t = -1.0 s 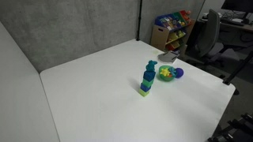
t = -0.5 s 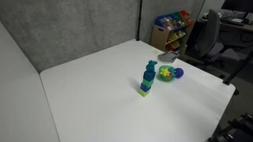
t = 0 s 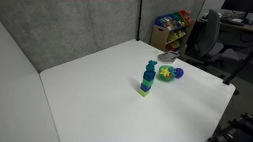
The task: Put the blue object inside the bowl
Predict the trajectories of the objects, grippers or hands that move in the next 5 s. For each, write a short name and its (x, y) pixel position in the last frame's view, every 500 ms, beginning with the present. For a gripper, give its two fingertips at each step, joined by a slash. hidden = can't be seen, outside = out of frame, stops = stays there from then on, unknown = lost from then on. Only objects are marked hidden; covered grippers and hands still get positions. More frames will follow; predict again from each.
teal animal toy: (151, 66) (151, 66) (151, 66) (151, 66) (151, 66) (151, 66) (150, 65) (150, 65) (149, 64) (154, 56) (166, 52)
gripper: outside outside/(244, 39) (232, 29)/(220, 30) (205, 35)/(198, 34) (184, 43)/(180, 46) (166, 51)/(163, 55) (153, 58)/(150, 64) (148, 62)/(146, 66) (144, 64)/(144, 65) (148, 55)/(147, 56) (162, 50)/(162, 50)

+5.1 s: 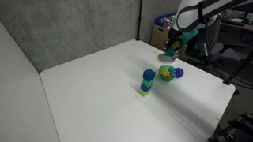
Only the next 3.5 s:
teal animal toy: (170, 52) (174, 58) (174, 63) (173, 69) (172, 72) stops
gripper: (166, 51)/(165, 51) (172, 57)/(171, 57) (172, 62)/(171, 62) (171, 63)/(170, 63) (173, 61)/(168, 63) (177, 55)/(168, 58) (185, 46)/(175, 49) (196, 38)/(187, 41)

